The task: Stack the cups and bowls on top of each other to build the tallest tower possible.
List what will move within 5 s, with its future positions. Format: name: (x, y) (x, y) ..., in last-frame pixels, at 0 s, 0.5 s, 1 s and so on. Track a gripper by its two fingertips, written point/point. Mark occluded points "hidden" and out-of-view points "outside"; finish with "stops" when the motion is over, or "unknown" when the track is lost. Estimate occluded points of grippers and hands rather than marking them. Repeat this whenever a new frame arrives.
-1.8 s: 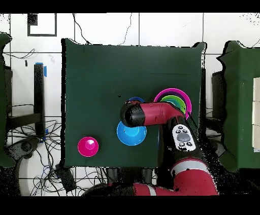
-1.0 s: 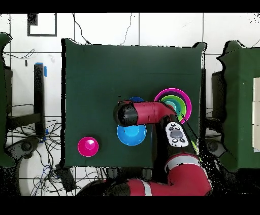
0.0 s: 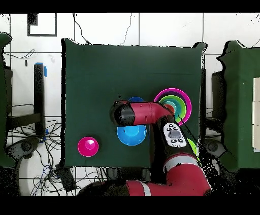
dark blue cup: (136, 106) (135, 106) (130, 106) (134, 106) (139, 104) (144, 103) (146, 103) (145, 106) (144, 110) (145, 113) (150, 117)
robot gripper: (121, 109)/(131, 111) (121, 109)/(131, 111) (121, 110)/(125, 111) (125, 110)/(128, 111) (131, 109)/(133, 109) (135, 107)/(137, 107) (136, 107)/(139, 107) (136, 110)/(138, 110) (135, 114)/(137, 114) (135, 117)/(138, 117) (139, 122)/(142, 122)

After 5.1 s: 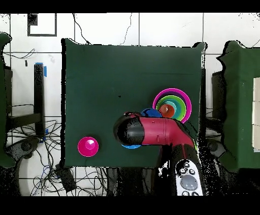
dark blue cup: (151, 118) (162, 119) (172, 111) (180, 106) (181, 103) (177, 102) (173, 101) (169, 104) (168, 105) (168, 106) (170, 108)
robot gripper: (141, 123)/(143, 123) (151, 123)/(154, 124) (161, 115)/(163, 116) (169, 110)/(171, 110) (170, 108)/(172, 108) (167, 106)/(169, 107) (163, 106)/(165, 106) (160, 108)/(162, 108) (158, 109)/(161, 110) (158, 110)/(161, 111) (161, 113)/(163, 113)

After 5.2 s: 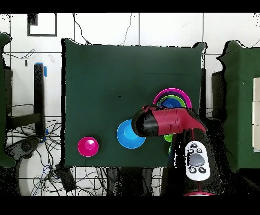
dark blue cup: (171, 109) (174, 112) (175, 113) (174, 114) (171, 114) (170, 115) (173, 117) (174, 118) (170, 115) stops
robot gripper: (162, 114)/(164, 114) (165, 116)/(167, 116) (166, 118)/(169, 118) (165, 119)/(167, 118) (163, 119)/(165, 118) (162, 120)/(164, 120) (164, 122)/(166, 122) (164, 121)/(167, 122) (161, 118)/(164, 119) (159, 117)/(162, 118) (157, 117)/(163, 118)

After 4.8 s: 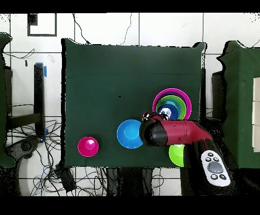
robot gripper: (159, 117)/(162, 118) (155, 116)/(165, 118) (151, 114)/(162, 116) (146, 113)/(157, 114) (149, 111)/(160, 112) (155, 113)/(167, 115) (160, 116)/(171, 118) (157, 116)/(168, 119) (155, 117)/(166, 120) stops

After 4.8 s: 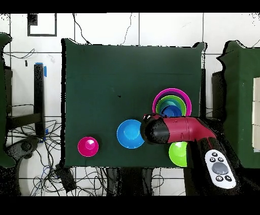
robot gripper: (154, 119)/(165, 122) (157, 117)/(167, 119) (159, 114)/(171, 116) (160, 113)/(172, 115) (160, 114)/(171, 117) (159, 116)/(169, 118) (157, 118)/(167, 120) (155, 119)/(165, 122) (154, 120)/(164, 123) (155, 118)/(165, 122) (159, 115)/(170, 118)

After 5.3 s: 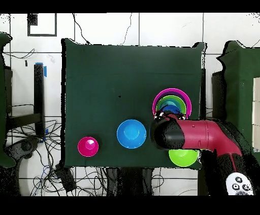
robot gripper: (164, 113)/(175, 116) (167, 112)/(179, 116) (166, 114)/(176, 120) (166, 115)/(175, 123) (170, 115)/(177, 123) (170, 116)/(176, 125) (167, 119)/(173, 128) (167, 120)/(170, 130) (168, 117)/(170, 127) (166, 112)/(168, 123) (166, 111)/(168, 122)

